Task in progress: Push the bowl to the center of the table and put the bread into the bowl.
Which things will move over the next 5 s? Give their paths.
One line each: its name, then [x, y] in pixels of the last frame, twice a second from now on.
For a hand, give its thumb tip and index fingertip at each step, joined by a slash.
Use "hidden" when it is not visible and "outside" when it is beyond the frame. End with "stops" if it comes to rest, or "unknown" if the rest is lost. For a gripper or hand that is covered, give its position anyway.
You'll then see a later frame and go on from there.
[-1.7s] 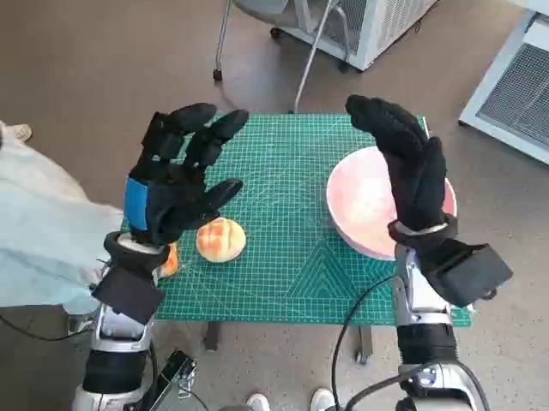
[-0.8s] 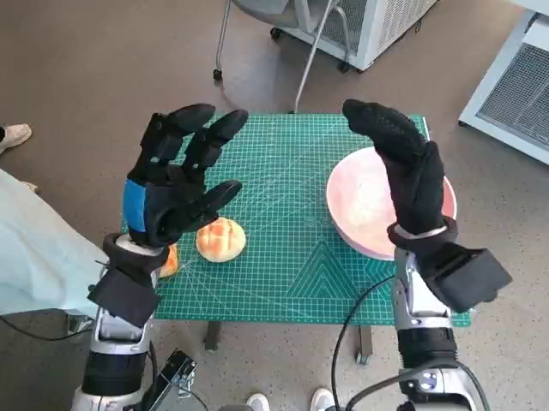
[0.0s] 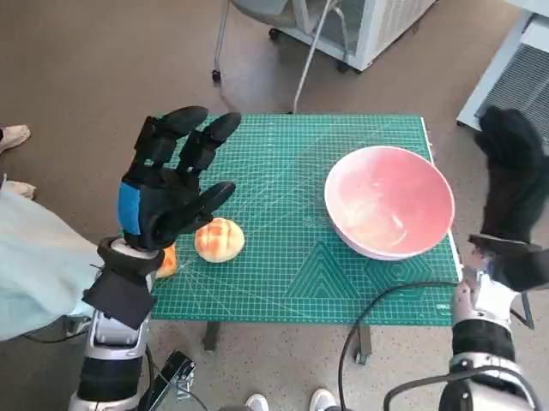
pink bowl: [390, 203] [390, 203] [374, 203] [352, 203] [325, 202] [305, 200] [299, 199] stops
left robot hand: [232, 186]/[238, 116] [233, 184]/[237, 114] [229, 186]/[232, 117] [222, 190]/[225, 121] [201, 192]/[202, 128] [186, 201]/[184, 138] [151, 219]/[150, 156] [102, 250]/[119, 190] [85, 274]/[124, 219] [90, 274]/[139, 224] [105, 265]/[160, 222]
right robot hand: [546, 158]/[506, 111] [546, 169]/[503, 141] [516, 172]/[475, 153] [476, 172]/[437, 158] [454, 156]/[414, 141] [434, 144]/[394, 131] [427, 122]/[386, 111] [424, 100]/[373, 83] [414, 108]/[355, 86] [415, 115]/[352, 92] [418, 120]/[352, 97]

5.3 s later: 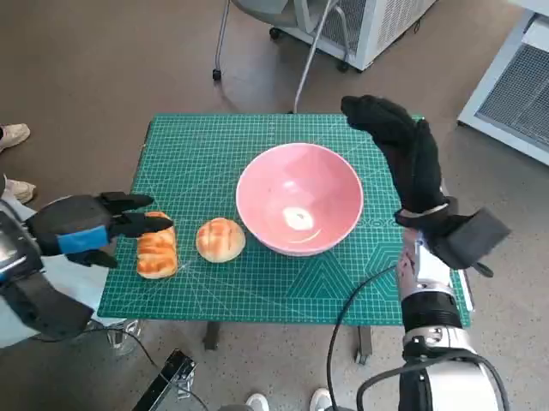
long bread roll: [157, 245] [157, 245] [157, 245] [162, 244] [164, 246] [162, 240] [157, 201] [173, 160] [230, 167] [278, 175] [288, 192]
left robot hand: [116, 263]/[171, 223] [126, 259]/[180, 223] [137, 265]/[187, 235] [146, 263]/[191, 240] [151, 265]/[189, 250] [149, 260]/[185, 243] [143, 221]/[180, 198] [155, 184]/[193, 159] [213, 186]/[252, 165] [262, 190]/[301, 169] [273, 201]/[312, 166]
right robot hand: [422, 121]/[352, 98] [427, 127]/[353, 103] [437, 133]/[359, 105] [439, 139]/[361, 110] [440, 141]/[363, 113] [442, 140]/[363, 112] [443, 140]/[363, 113] [444, 141]/[364, 114] [447, 141]/[367, 112] [450, 142]/[370, 111] [456, 144]/[376, 112]

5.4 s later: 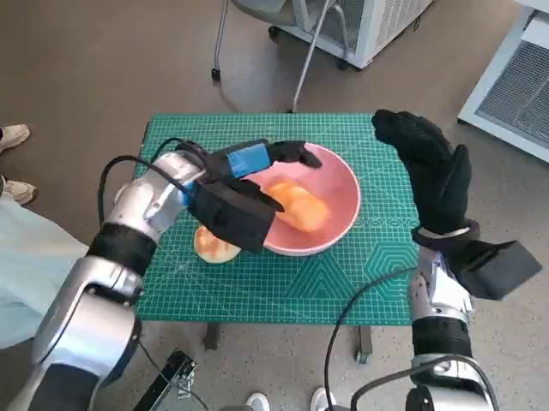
long bread roll: [296, 205] [293, 218] stops
round bread bun: [220, 240] [220, 240] [220, 240] [220, 240] [220, 240] [219, 237] [213, 226] [207, 214] [203, 169] [209, 123] [250, 162]
left robot hand: [282, 209]/[320, 164] [267, 209]/[301, 137] [202, 220]/[221, 137] [191, 248]/[209, 170] [198, 258]/[218, 189] [207, 265]/[227, 206] [203, 252]/[226, 199] [198, 238]/[224, 192] [199, 196]/[225, 145] [210, 153]/[236, 96] [245, 186]/[277, 143]
right robot hand: [461, 146]/[380, 112] [456, 146]/[375, 113] [455, 149]/[374, 116] [445, 149]/[365, 119] [445, 147]/[365, 119] [446, 148]/[367, 118] [448, 149]/[368, 120] stops

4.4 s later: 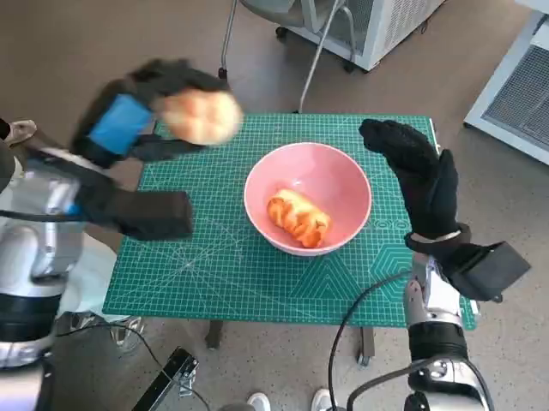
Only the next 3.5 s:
long bread roll: [295, 218] [295, 218] [295, 218] [295, 218] [299, 211] [303, 207] stops
round bread bun: [201, 115] [242, 154] [283, 193] [298, 205] [309, 193] [319, 186] stops
left robot hand: [202, 146]/[227, 86] [238, 180]/[268, 133] [273, 213]/[310, 180] [284, 222]/[325, 187] [279, 215]/[318, 170] [264, 207]/[297, 152] [242, 198]/[269, 132] [226, 192]/[247, 116]
right robot hand: [446, 152]/[366, 122] [447, 153]/[367, 123] [449, 154]/[368, 124] [452, 156]/[371, 124] [448, 153]/[368, 121] [443, 147]/[364, 113] [442, 138]/[362, 102] [441, 132]/[360, 92]

